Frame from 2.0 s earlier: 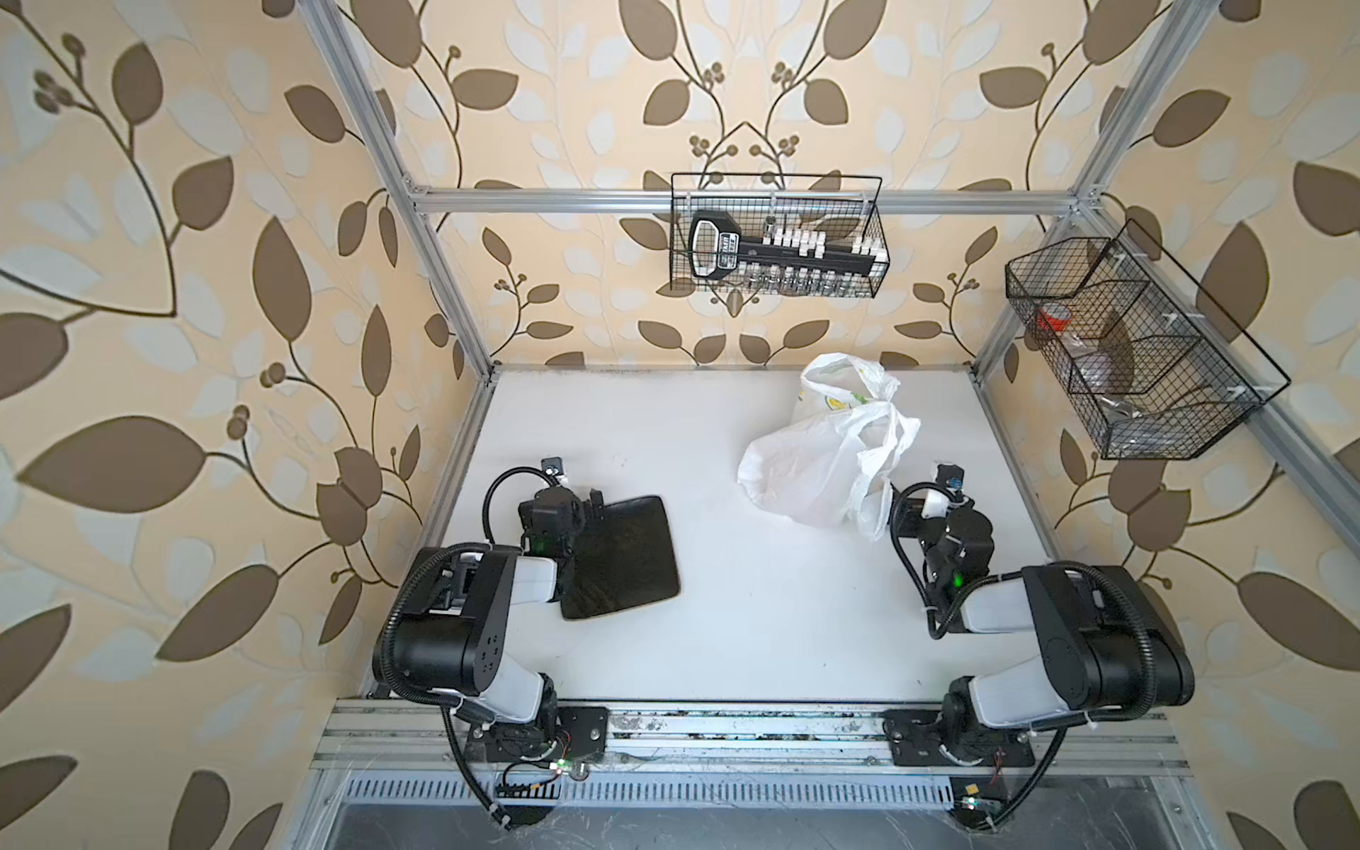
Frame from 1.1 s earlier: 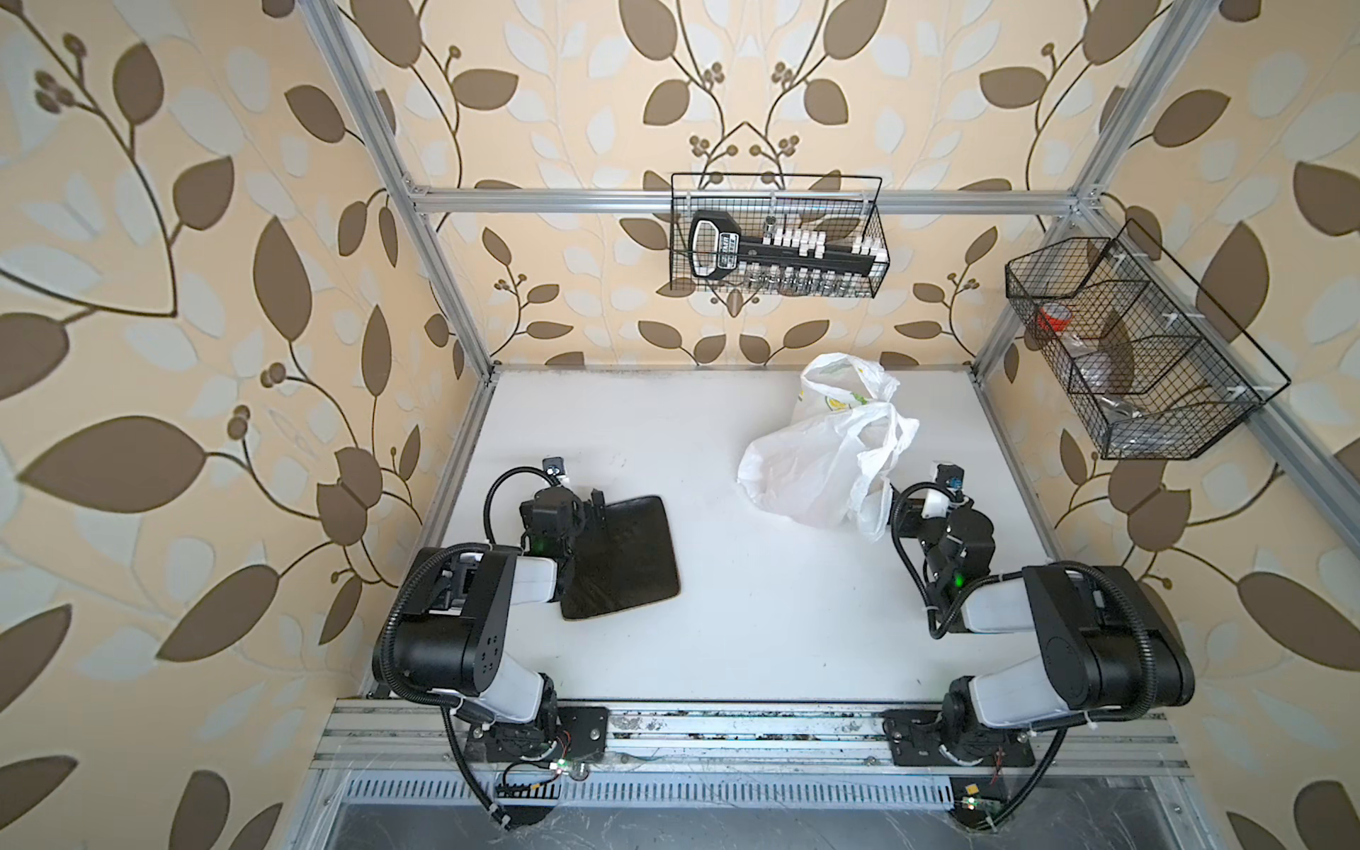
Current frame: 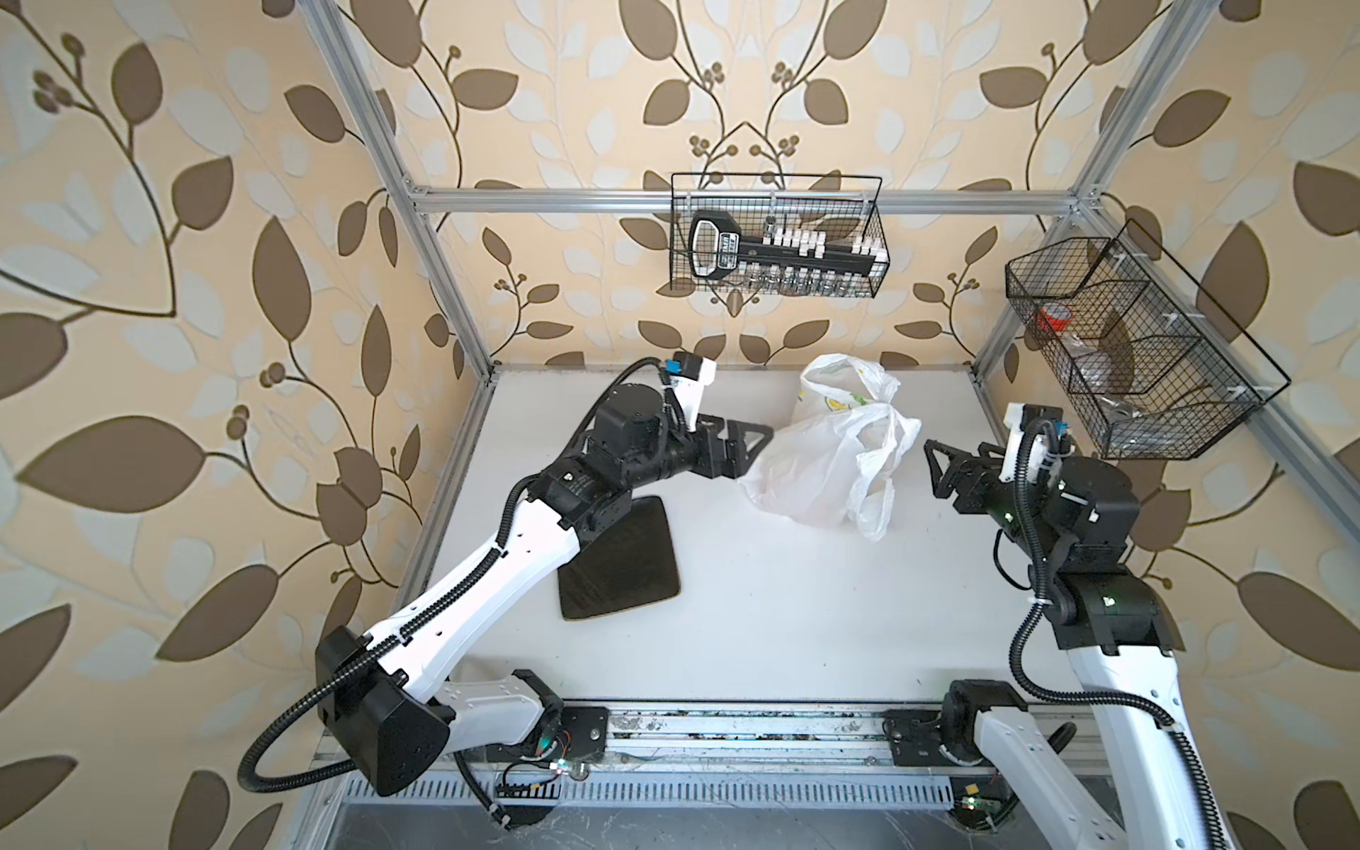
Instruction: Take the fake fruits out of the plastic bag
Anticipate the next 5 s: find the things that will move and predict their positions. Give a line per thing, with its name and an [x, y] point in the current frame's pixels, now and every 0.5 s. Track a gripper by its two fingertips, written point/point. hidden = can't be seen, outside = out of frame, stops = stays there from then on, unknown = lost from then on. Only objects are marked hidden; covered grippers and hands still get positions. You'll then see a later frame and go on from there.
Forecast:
white plastic bag: [831, 450] [831, 450] [827, 446] [810, 444] [799, 465] [793, 472] [793, 475] [799, 481] [815, 493] stops
bunch of small red fake fruits: hidden hidden [852, 480] [818, 453] [815, 454] [810, 457] [810, 457] [816, 461] [832, 472] [824, 465] [821, 460]
left gripper: [771, 431]/[744, 472] [888, 497]/[850, 531] [854, 453]/[848, 463] [731, 450]/[733, 461] [735, 484]/[737, 493] [743, 490]/[742, 503] [783, 485]/[765, 523] [774, 482]/[763, 514] [743, 496]/[742, 509] stops
right gripper: [927, 442]/[937, 493] [907, 444]/[929, 495] [880, 429]/[884, 438] [890, 482]/[892, 491] [873, 413]/[894, 454] [818, 431]/[825, 459] [827, 438]/[830, 461] [846, 448]/[851, 470] [885, 459]/[894, 487] [844, 450]/[869, 501] [815, 477]/[819, 514]

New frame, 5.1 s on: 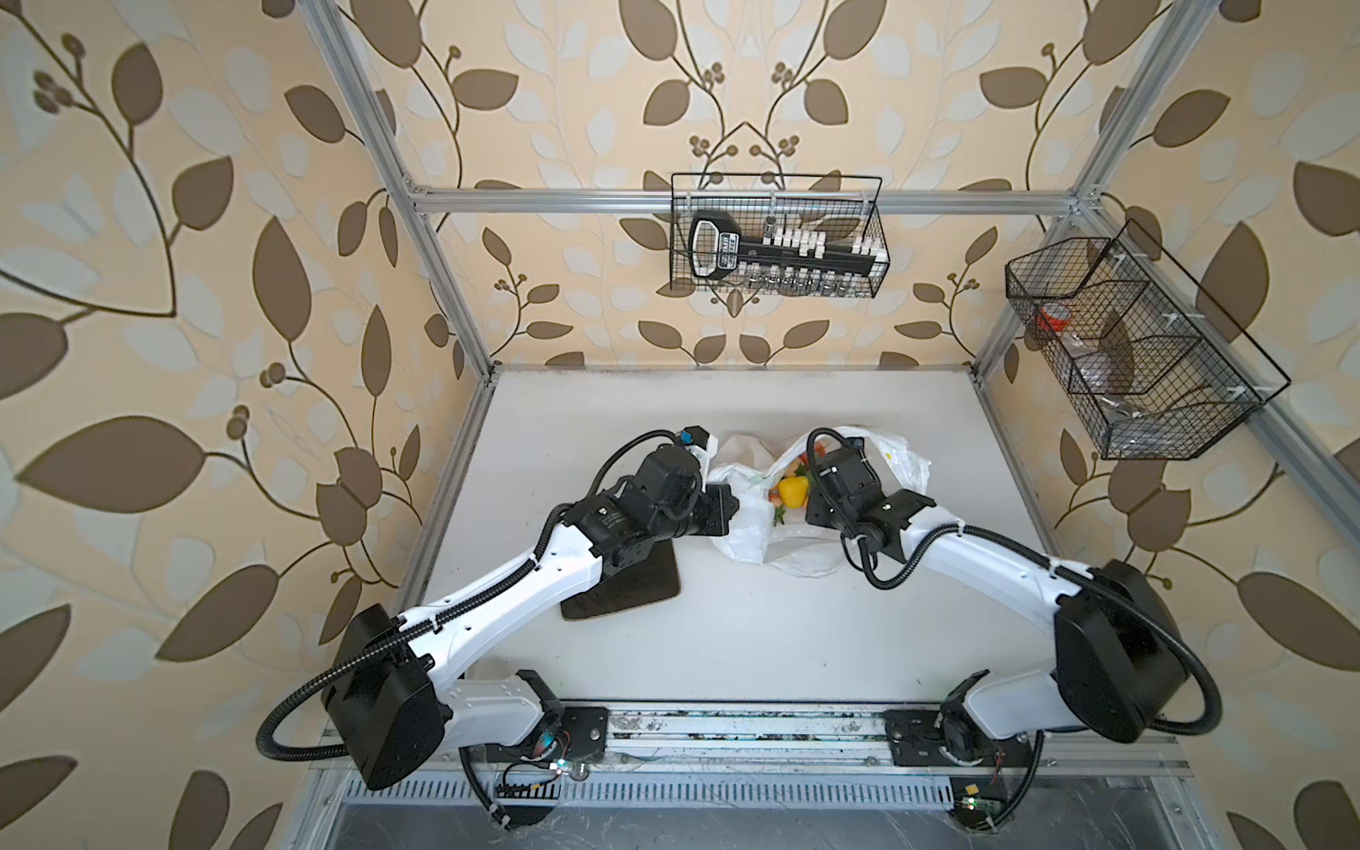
red-yellow fake strawberry: hidden hidden hidden hidden [752, 580] [699, 594] [659, 579] [647, 572] stops
left gripper: [737, 499]/[737, 508] [736, 499]/[736, 508] [734, 499]/[734, 508] [732, 493]/[732, 501] [731, 482]/[731, 491] [713, 465]/[713, 473] stops
right gripper: [810, 482]/[810, 516] [808, 484]/[809, 515] [806, 486]/[808, 515] [791, 511]/[786, 543] [768, 553]/[751, 592] [705, 578]/[693, 611] [660, 562]/[652, 596] [646, 554]/[640, 590] [646, 547]/[640, 589] [704, 544]/[686, 582] [763, 535]/[735, 568]

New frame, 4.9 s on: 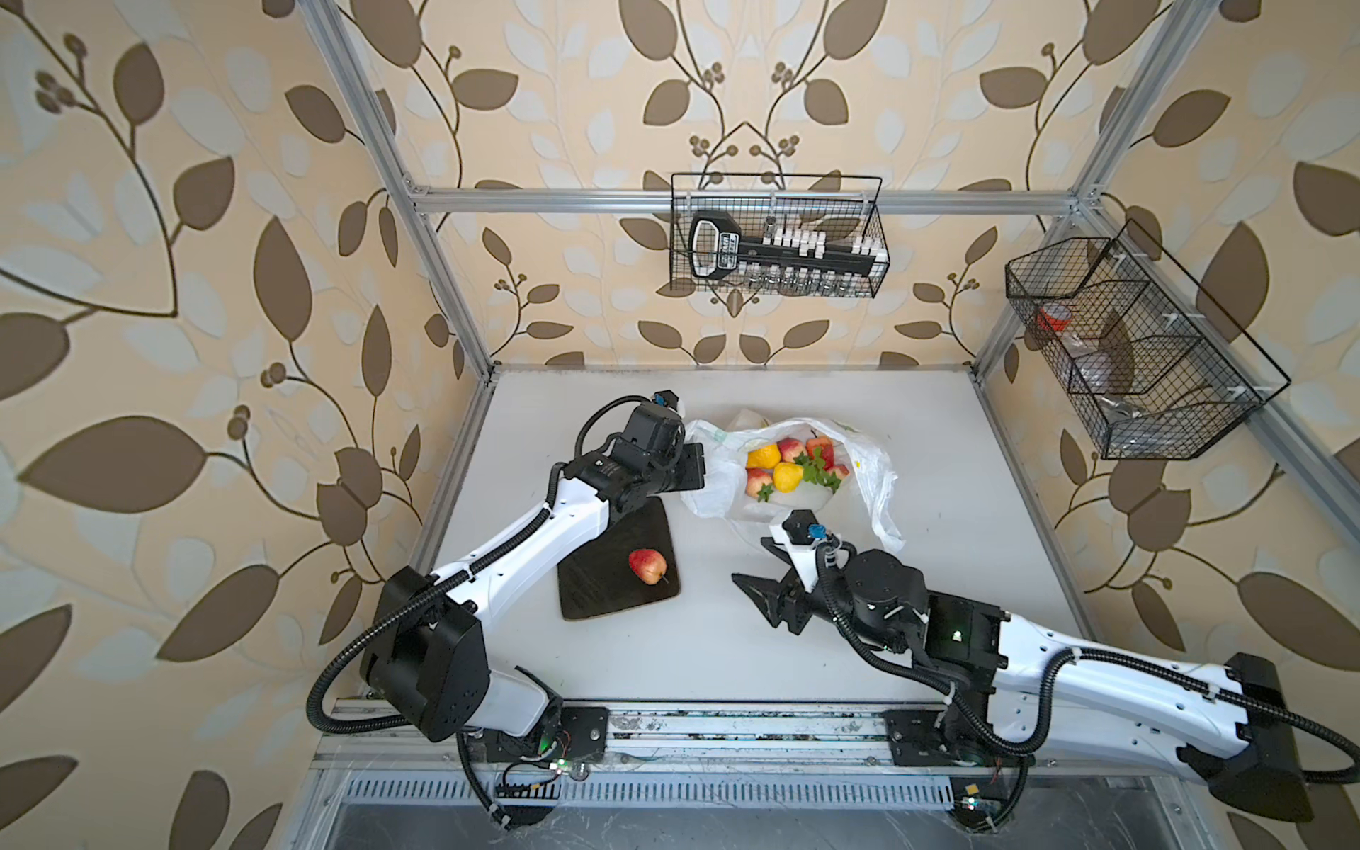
red fake strawberry with green top: [759, 482] [759, 483] [759, 484] hidden hidden hidden hidden hidden [691, 578] [618, 593] [610, 597]
right gripper: [763, 542]/[733, 576] [763, 506]/[744, 539] [763, 470]/[754, 501] [748, 459]/[744, 491] [742, 457]/[739, 489] [757, 467]/[750, 497] [747, 497]/[735, 526] [737, 526]/[721, 554] [699, 563]/[682, 593] [623, 578]/[612, 608] [610, 582]/[601, 610]

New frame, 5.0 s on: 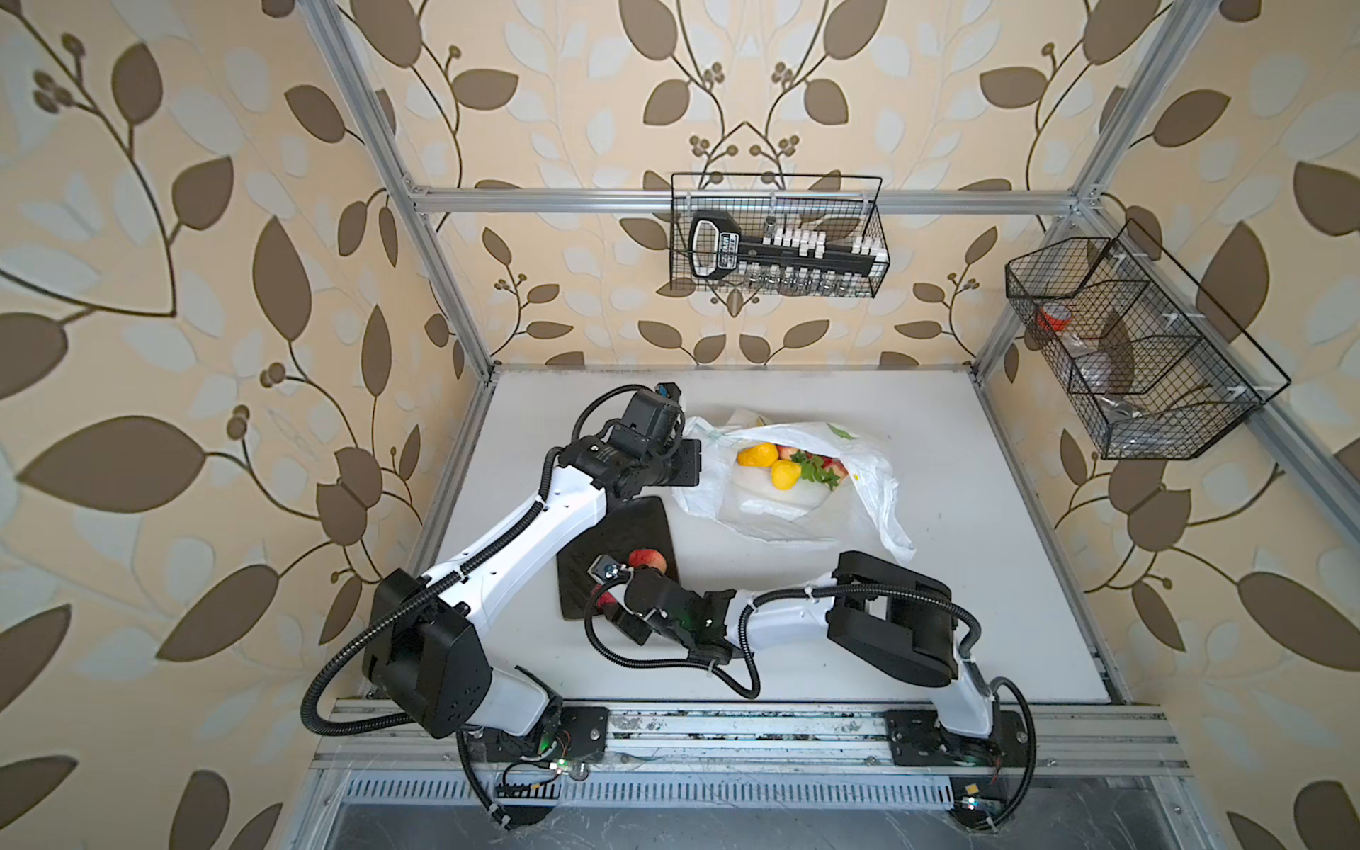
yellow fake pear with leaves: [786, 474] [786, 474] [786, 474] hidden hidden hidden hidden hidden hidden [776, 499] [747, 529]
right gripper: [610, 582]/[601, 610] [622, 572]/[607, 606] [700, 549]/[672, 575] [740, 510]/[717, 537] [765, 473]/[748, 504] [770, 461]/[757, 492] [769, 456]/[758, 488] [769, 456]/[760, 486] [776, 472]/[759, 497] [781, 489]/[757, 509] [755, 528]/[730, 551]

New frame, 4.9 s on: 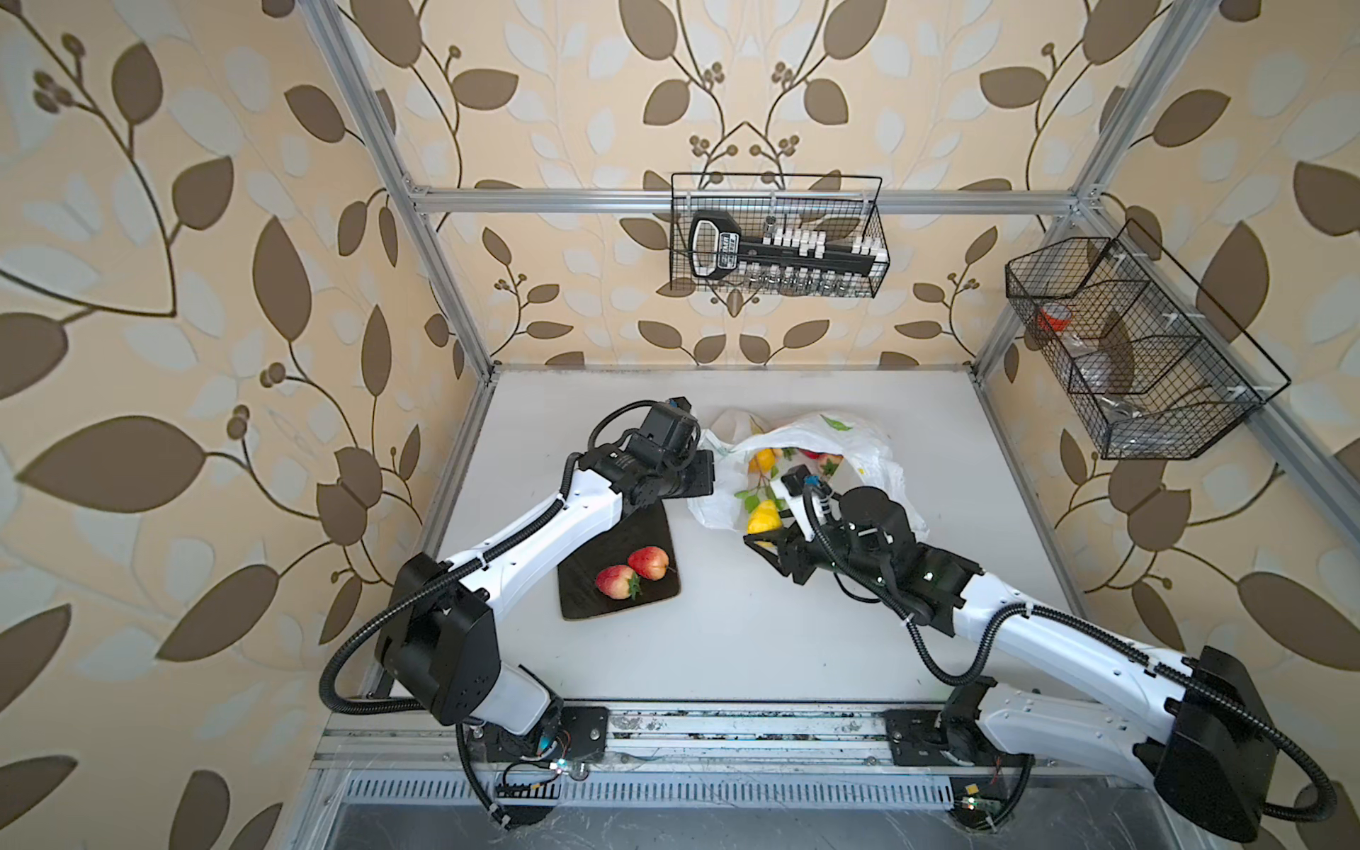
white plastic bag: [797, 476] [788, 464] [785, 462] [784, 463] [782, 464] [780, 465] [780, 465] [778, 465] [778, 465] [772, 457] [765, 451]
yellow fake pear with leaves: [763, 516] [686, 580] [612, 589] [576, 586] [574, 581] stops
left gripper: [712, 465]/[712, 474] [702, 435]/[702, 444] [698, 428]/[698, 437] [697, 430]/[697, 439] [696, 432]/[696, 441] [695, 435]/[695, 443] [695, 440]/[695, 448] [695, 442]/[695, 450] [703, 444]/[703, 452] [707, 446]/[707, 455] [718, 450]/[718, 459]
right gripper: [771, 516]/[744, 538] [691, 573]/[677, 606] [617, 583]/[607, 616] [581, 580]/[572, 610] [586, 580]/[578, 613] [622, 567]/[611, 602] [736, 504]/[710, 518] [756, 464]/[748, 498] [749, 435]/[736, 460] stops

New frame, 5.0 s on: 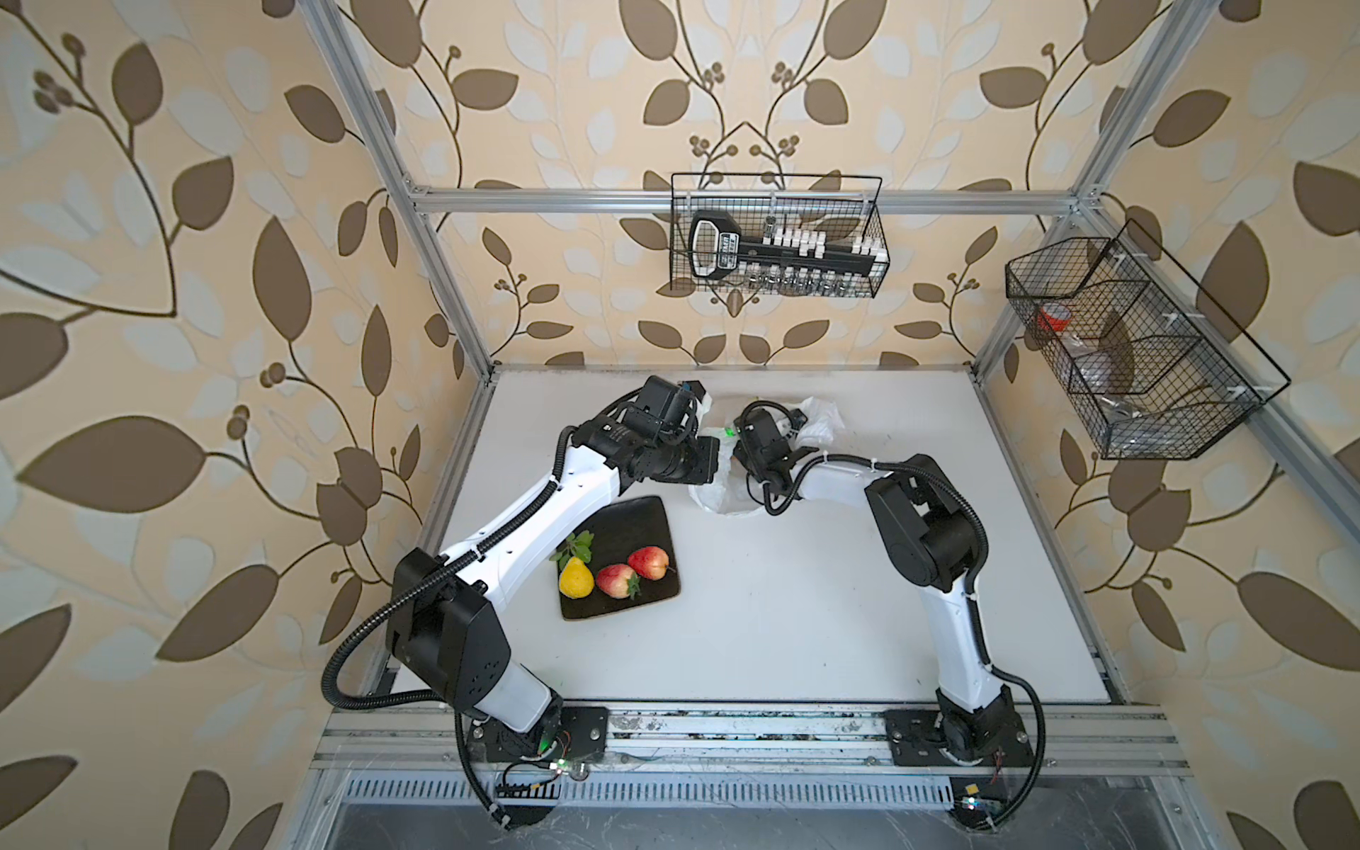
orange-yellow fake pear: hidden hidden hidden [751, 453] [766, 463] [758, 482] [740, 501] [726, 503] [624, 527] [608, 533] [604, 537]
left gripper: [718, 450]/[718, 459] [716, 450]/[716, 459] [712, 454]/[712, 463] [712, 452]/[712, 461] [713, 451]/[713, 460] [710, 445]/[710, 454] [717, 438]/[719, 460] [687, 418]/[685, 457] [589, 426]/[603, 469] [568, 461]/[583, 501] [569, 465]/[584, 506]
right gripper: [742, 427]/[735, 453] [739, 425]/[733, 448] [745, 428]/[736, 450] [758, 440]/[746, 458] [776, 452]/[759, 461] [770, 474]/[747, 482] [753, 494]/[728, 503] [738, 497]/[711, 510] [634, 519]/[611, 532] [615, 519]/[598, 533] [610, 517]/[595, 539]

